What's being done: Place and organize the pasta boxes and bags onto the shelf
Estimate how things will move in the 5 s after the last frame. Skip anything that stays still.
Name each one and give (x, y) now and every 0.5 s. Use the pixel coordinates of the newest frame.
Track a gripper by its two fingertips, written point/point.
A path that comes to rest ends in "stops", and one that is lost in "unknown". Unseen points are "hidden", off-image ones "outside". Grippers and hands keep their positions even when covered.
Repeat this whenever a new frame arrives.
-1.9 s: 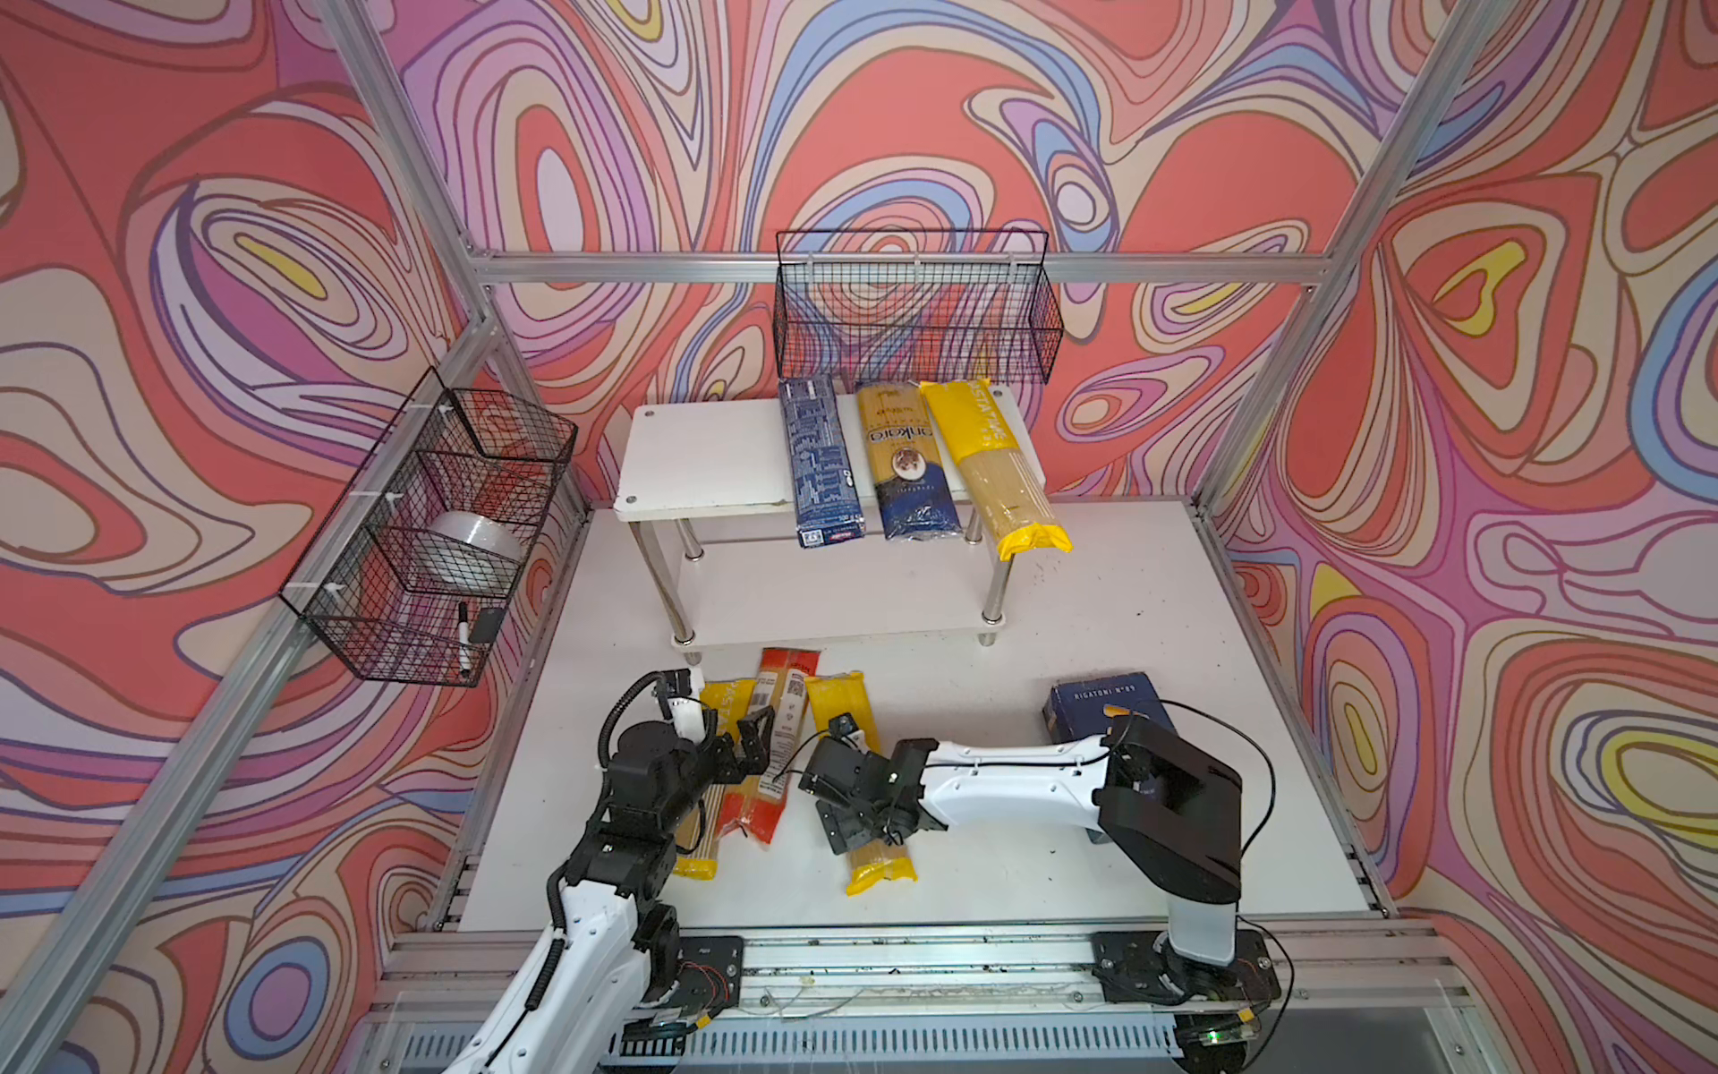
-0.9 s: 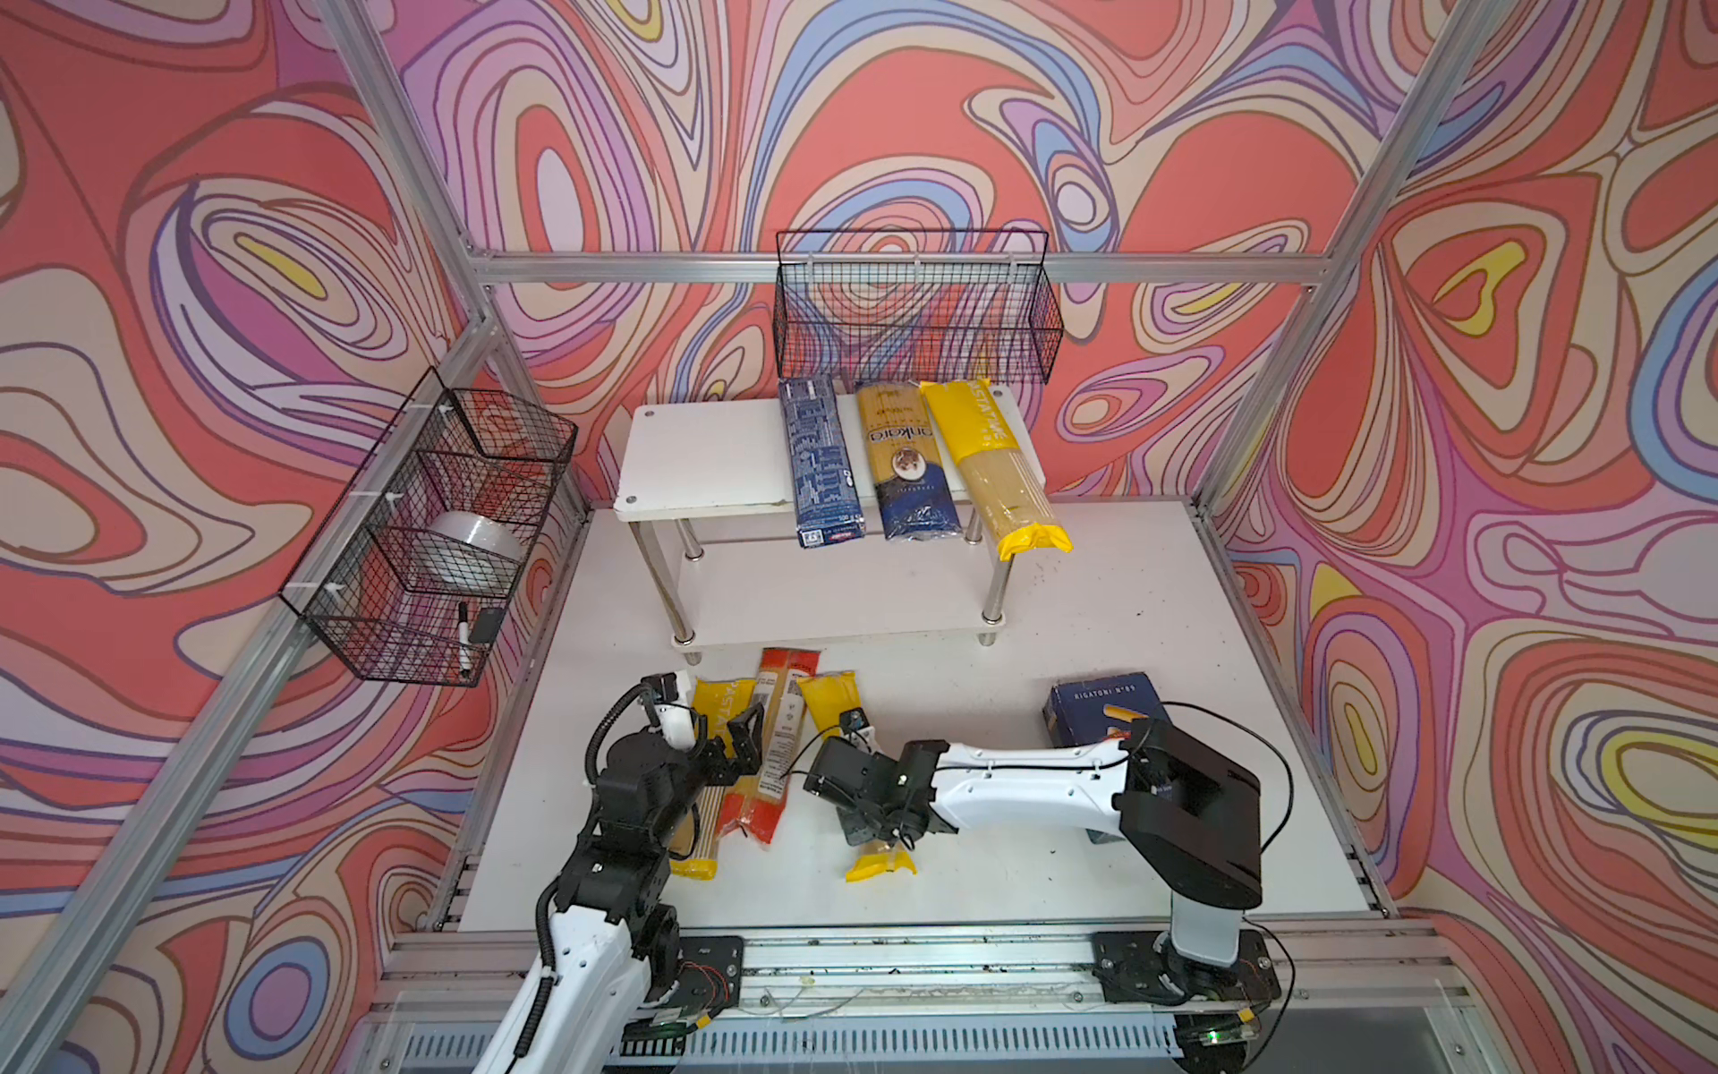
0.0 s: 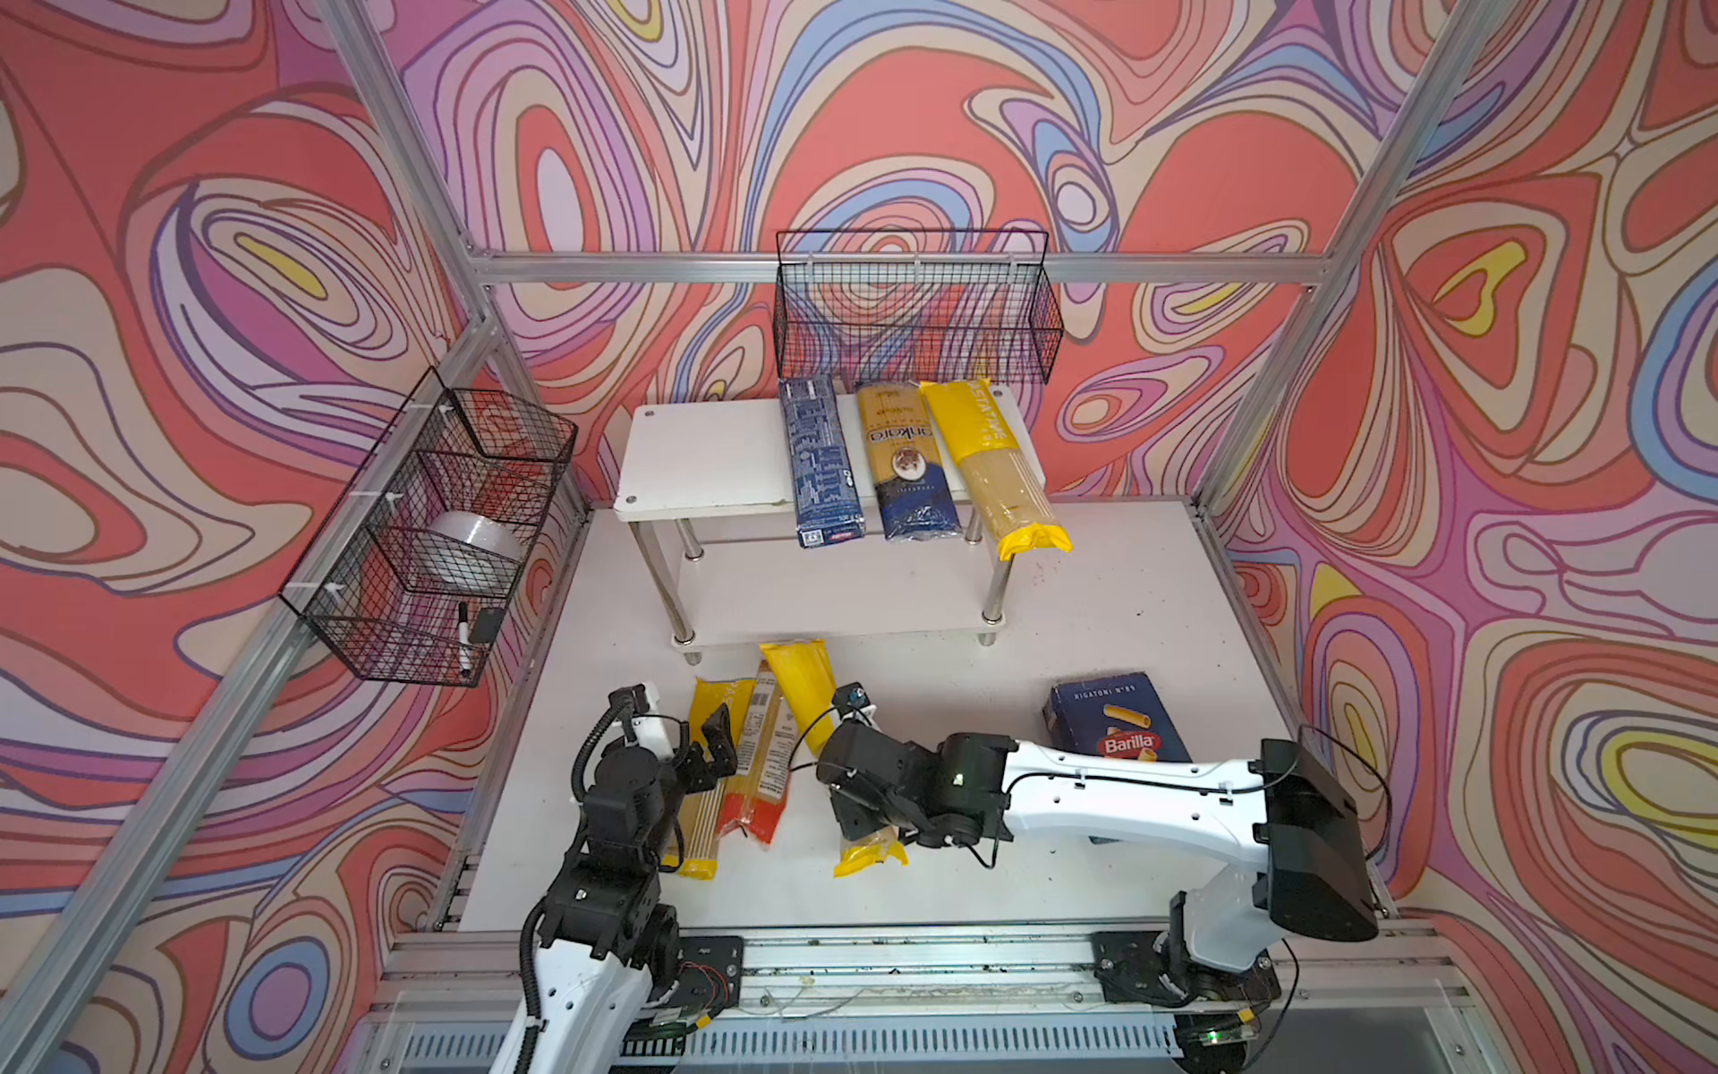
yellow spaghetti bag with barcode: (835, 757) (803, 721) (762, 672) (730, 609) (720, 563) (717, 511) (717, 482) (721, 466) (721, 478) (719, 498) (719, 502)
robot's right gripper: (837, 790)/(853, 782) (808, 753)/(825, 742) (780, 706)/(798, 694) (754, 648)/(772, 637) (746, 600)/(764, 590) (729, 556)/(747, 547) (727, 528)/(744, 521) (732, 513)/(749, 506) (730, 507)/(747, 501) (733, 463)/(761, 457) (738, 466)/(769, 457)

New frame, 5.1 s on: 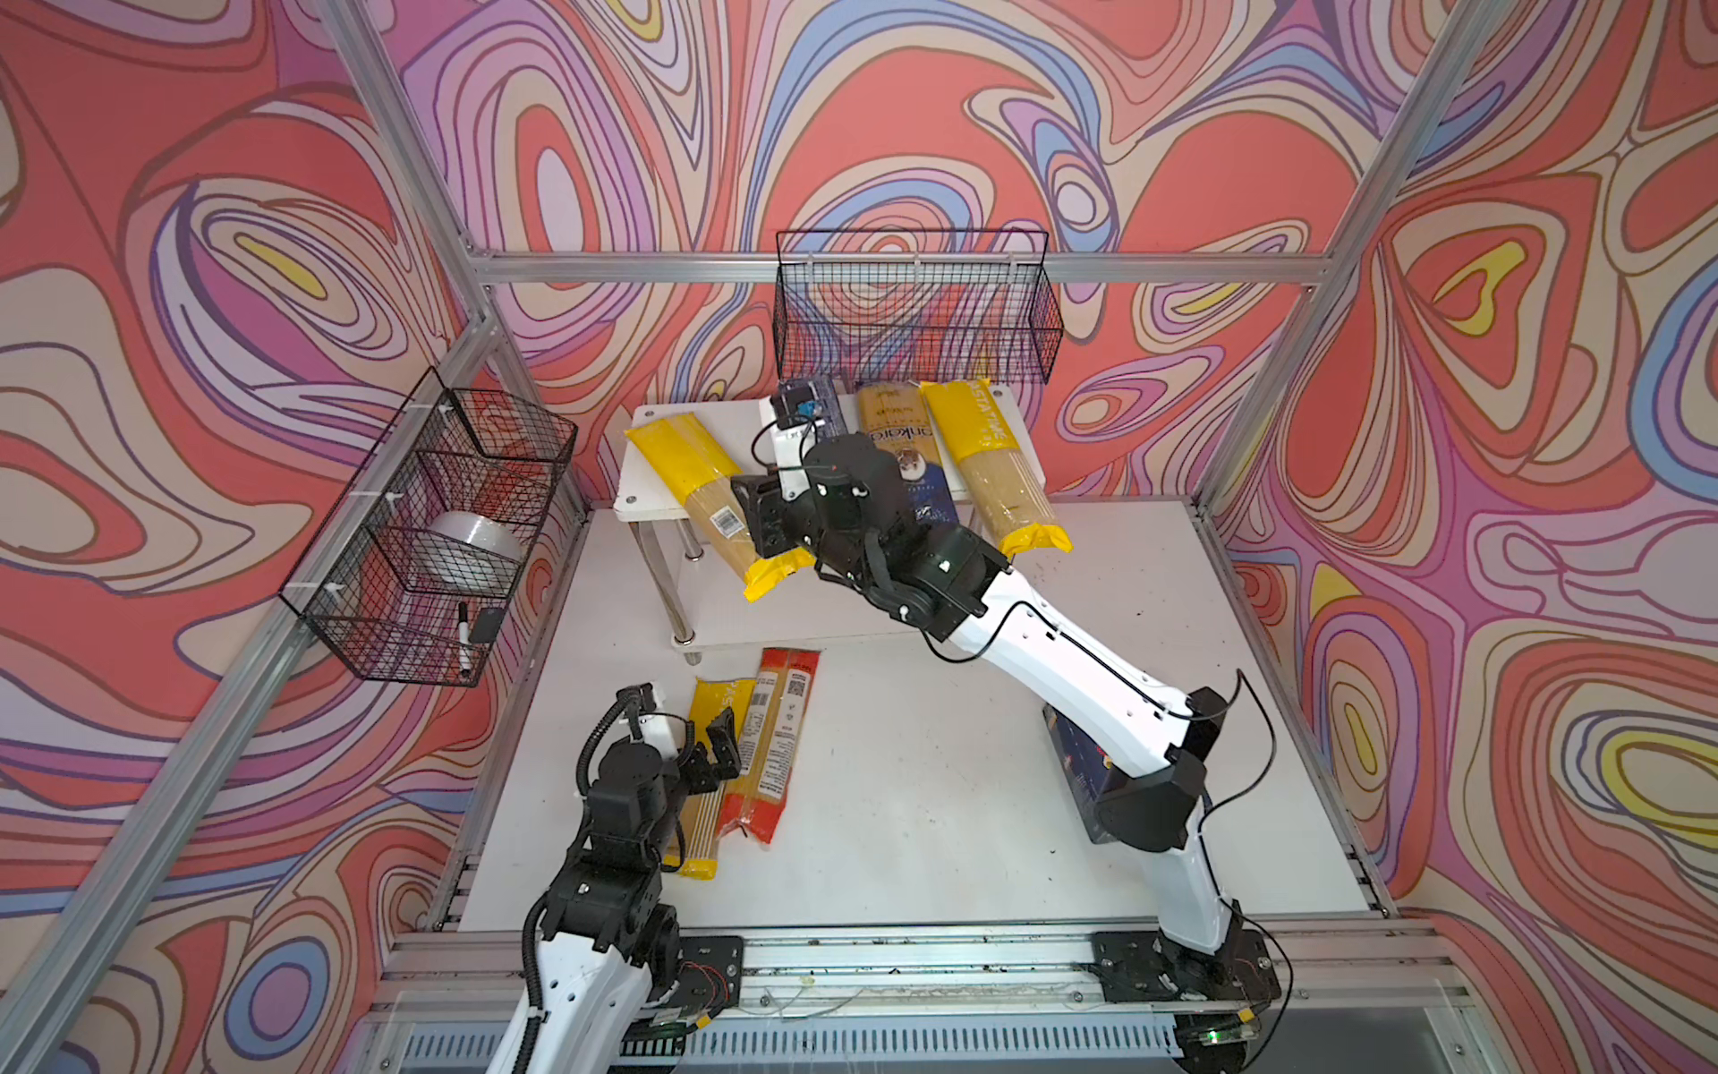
robot's right gripper: (733, 481)/(766, 470) (786, 562)/(796, 557) (780, 570)/(780, 570) (765, 578)/(765, 578) (722, 568)/(723, 567) (694, 555)/(697, 554) (706, 530)/(715, 526) (709, 592)/(735, 573) (787, 646)/(827, 618) (827, 761)/(876, 730) (795, 794)/(855, 759)

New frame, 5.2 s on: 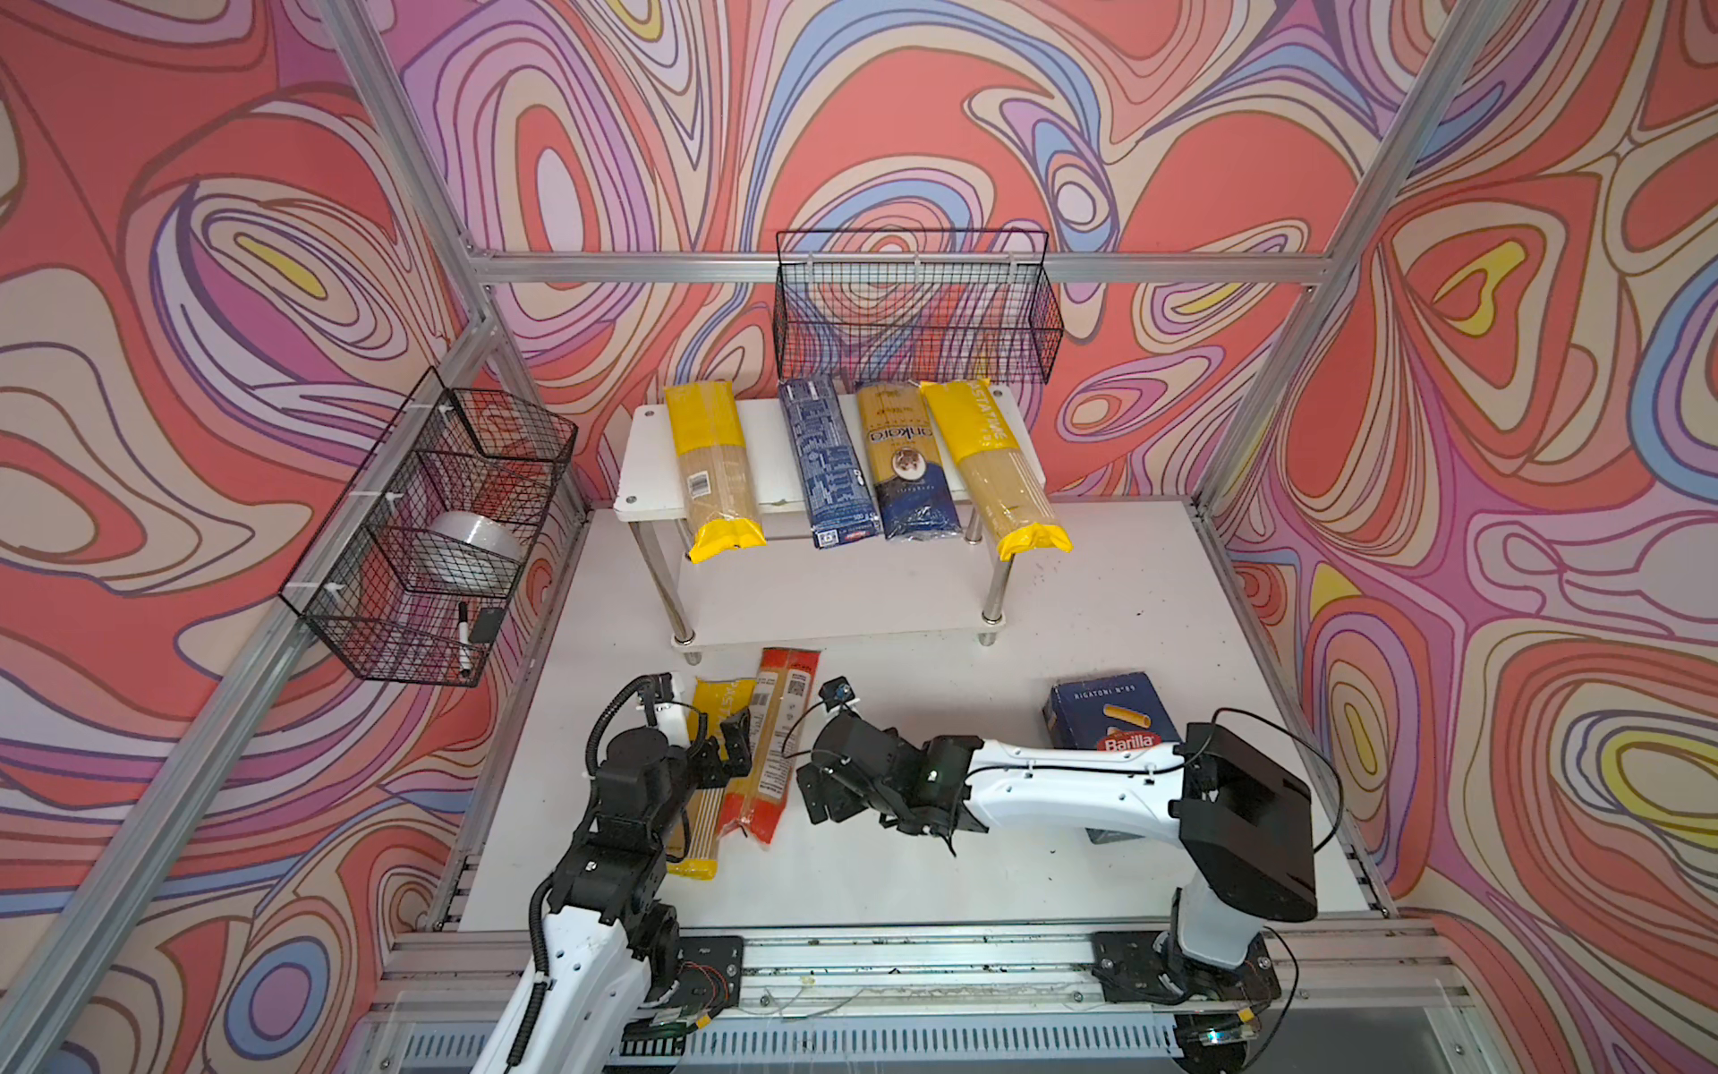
robot's right gripper: (799, 782)/(859, 752) (790, 798)/(848, 770) (765, 781)/(824, 758) (740, 771)/(800, 751) (746, 775)/(808, 756) (795, 783)/(857, 765) (773, 781)/(835, 750) (774, 788)/(835, 761) (768, 789)/(828, 763) (773, 784)/(826, 761) (789, 777)/(818, 765)

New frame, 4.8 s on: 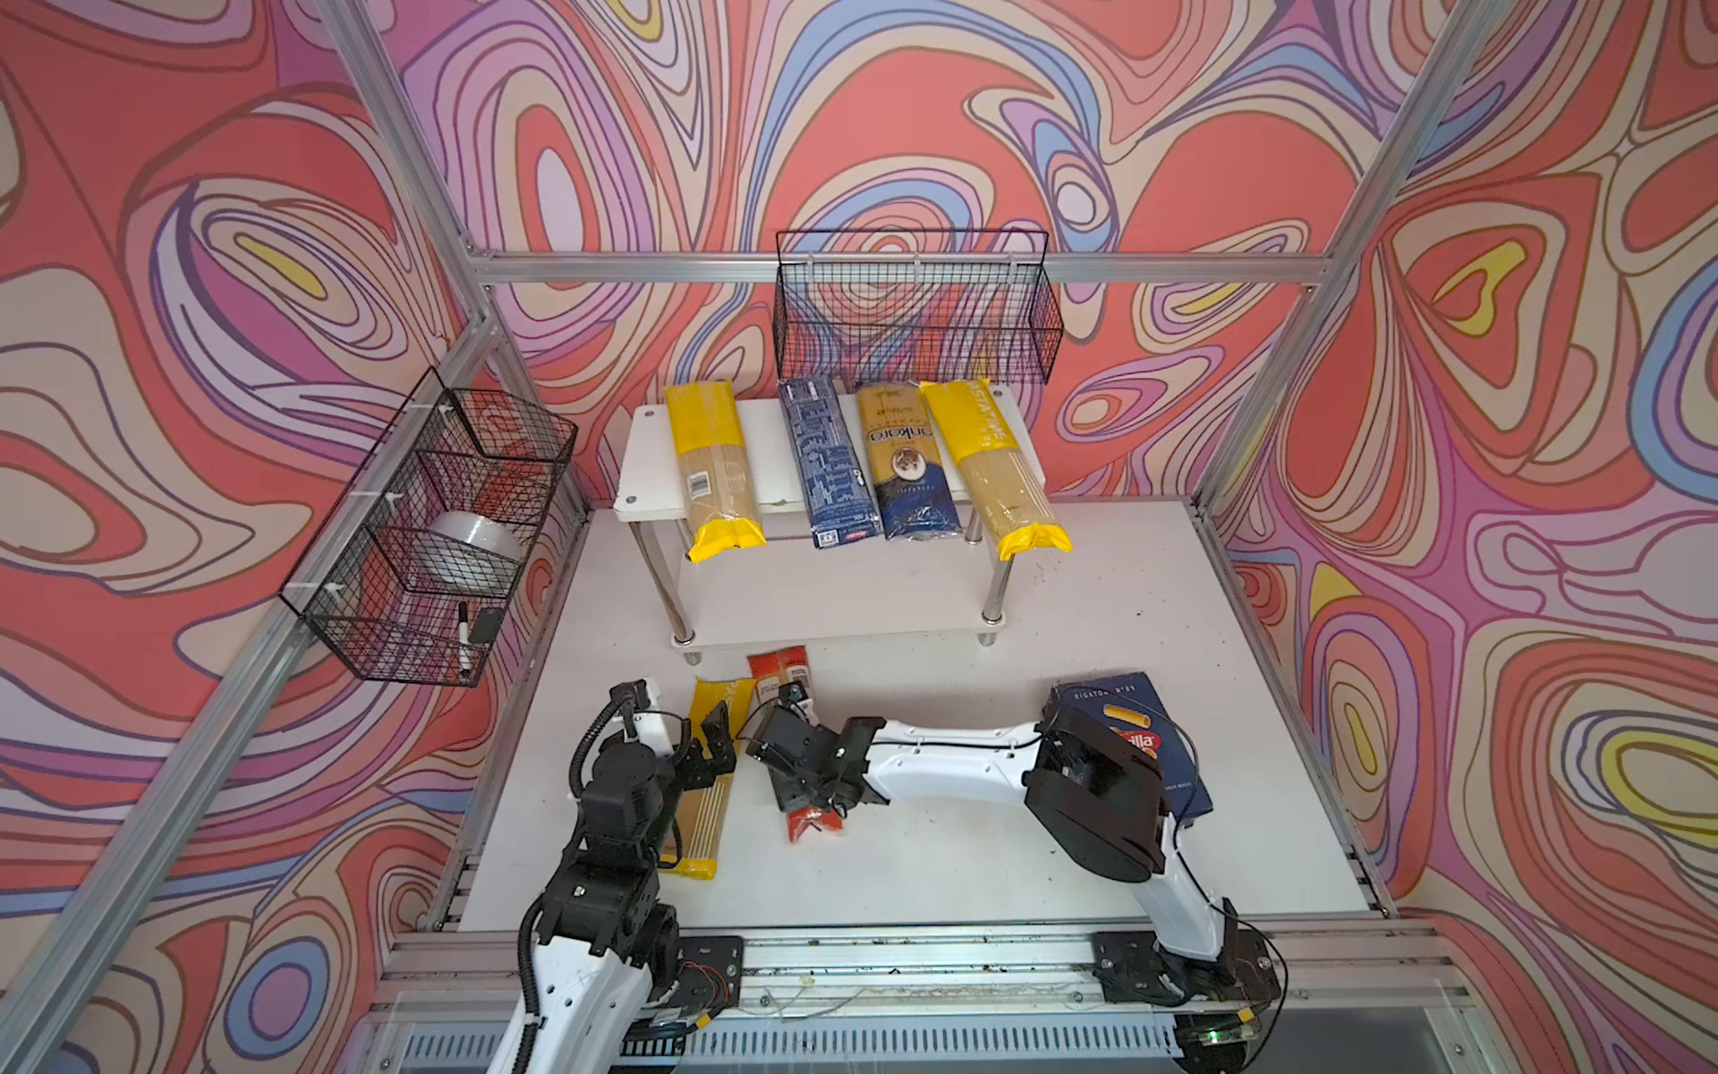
red spaghetti bag: (797, 741) (804, 743) (840, 750) (859, 726) (891, 684) (925, 643) (944, 619) (948, 602) (950, 592) (952, 583) (950, 575)
robot's right gripper: (781, 781)/(824, 763) (801, 774)/(818, 767) (844, 787)/(858, 781) (862, 758)/(877, 753) (894, 719)/(909, 715) (930, 678)/(945, 676) (946, 658)/(961, 655) (947, 636)/(961, 634) (952, 634)/(966, 632) (954, 623)/(968, 621) (954, 610)/(968, 609)

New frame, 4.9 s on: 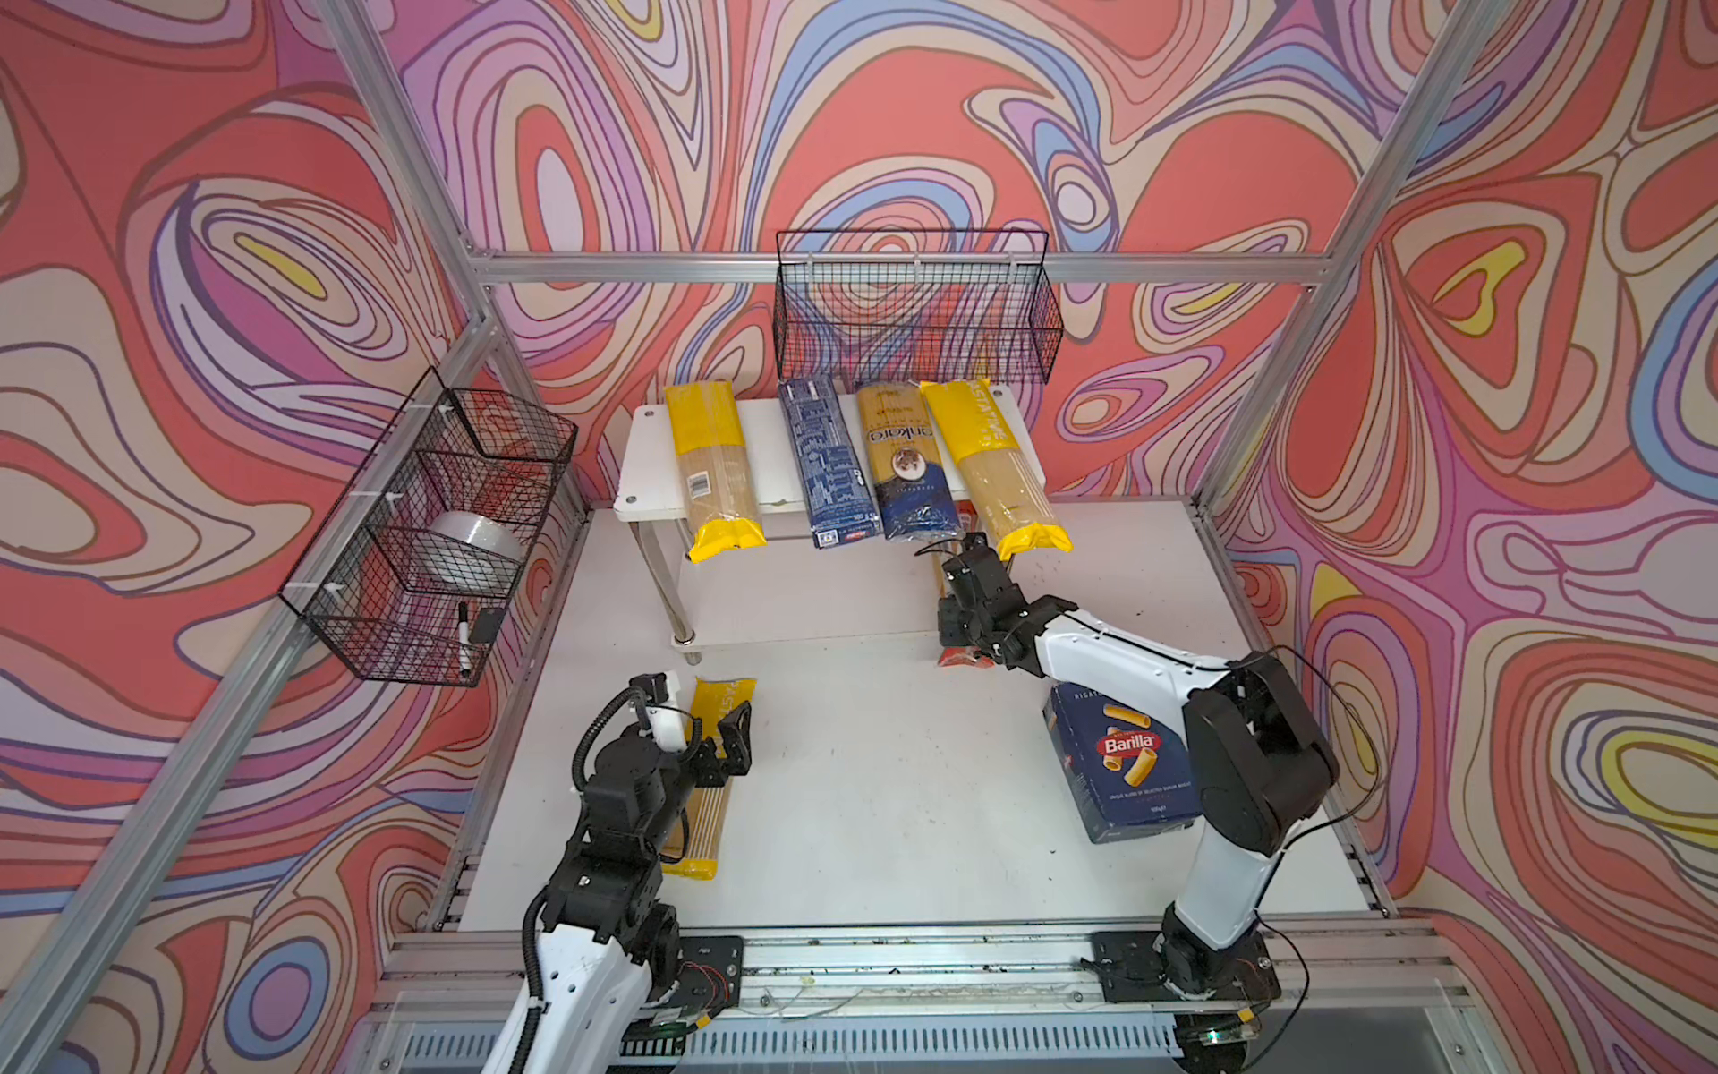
robot's right gripper: (954, 611)/(967, 610) (943, 589)/(973, 589) (948, 607)/(983, 609) (938, 632)/(975, 630) (943, 645)/(981, 645) (928, 657)/(966, 657) (930, 655)/(968, 657) (923, 660)/(961, 661) (914, 653)/(952, 654) (931, 658)/(971, 657) (902, 691)/(942, 684)

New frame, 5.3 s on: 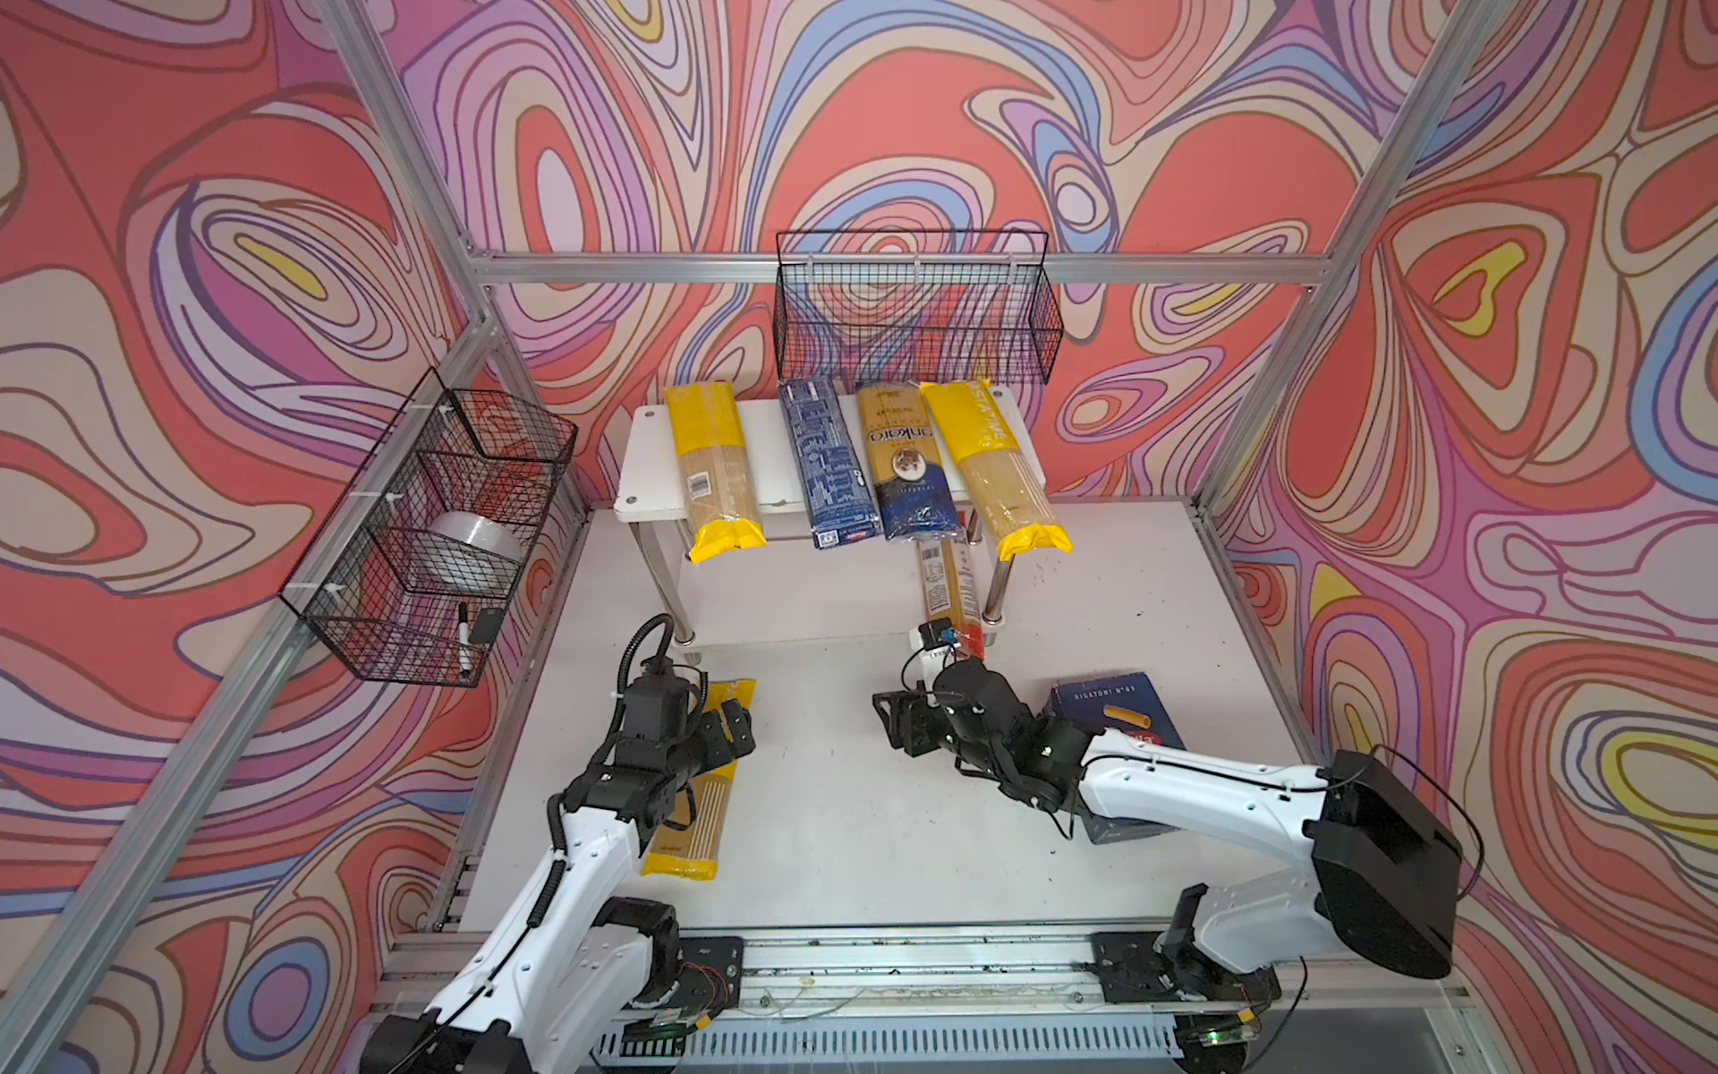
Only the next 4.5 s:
yellow spaghetti bag: (701, 776) (701, 776) (723, 774) (745, 771) (754, 771) (762, 771) (789, 771) (795, 770) (821, 765) (835, 763)
robot's left gripper: (682, 740)/(746, 715) (670, 774)/(725, 733) (675, 773)/(726, 730) (708, 772)/(757, 733) (715, 772)/(771, 741) (734, 739)/(793, 717) (762, 747)/(822, 731) (749, 782)/(810, 764) (804, 787)/(865, 785) (749, 718)/(814, 712)

